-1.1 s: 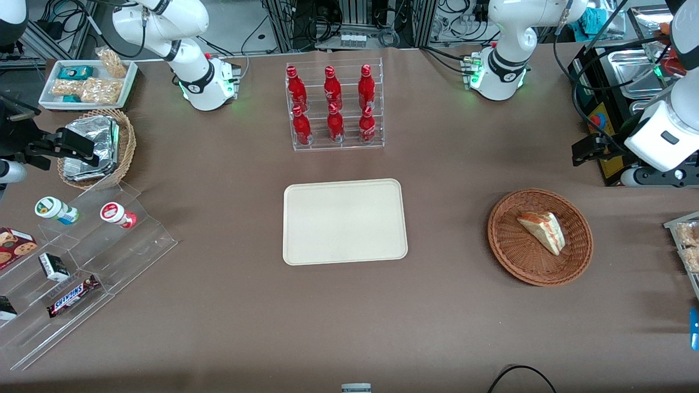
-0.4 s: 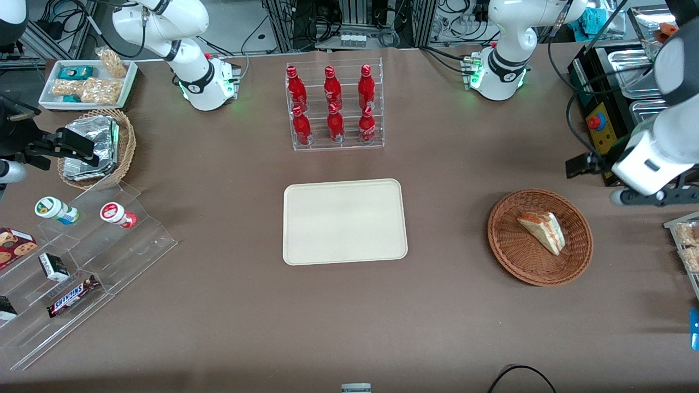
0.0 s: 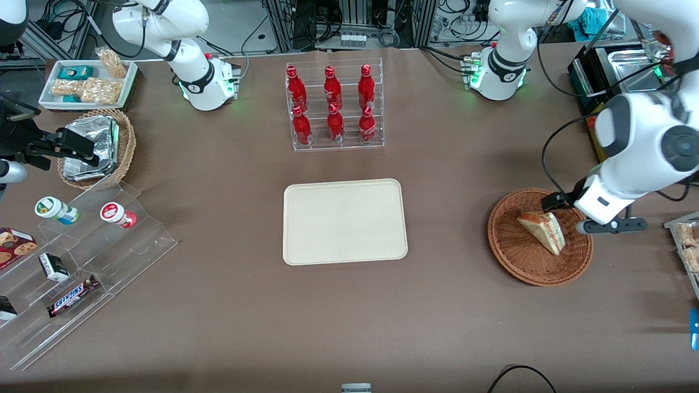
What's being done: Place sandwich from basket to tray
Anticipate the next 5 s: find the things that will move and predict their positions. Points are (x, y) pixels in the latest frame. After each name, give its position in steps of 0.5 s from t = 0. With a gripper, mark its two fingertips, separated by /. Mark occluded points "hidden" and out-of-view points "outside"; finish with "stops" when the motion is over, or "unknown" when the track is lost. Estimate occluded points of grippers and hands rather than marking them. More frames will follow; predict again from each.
triangular sandwich: (544, 231) (544, 231) (544, 231) (542, 228) (490, 223) (393, 221) (352, 221) (343, 218) stops
gripper: (547, 209)/(581, 207) (545, 224)/(568, 208) (540, 235)/(555, 214) (541, 220)/(548, 211) (497, 212)/(502, 211) (390, 204)/(395, 203) (345, 204)/(349, 203) (340, 205)/(344, 205) (327, 203)/(347, 200) (343, 199)/(374, 191) (421, 215)/(454, 207)

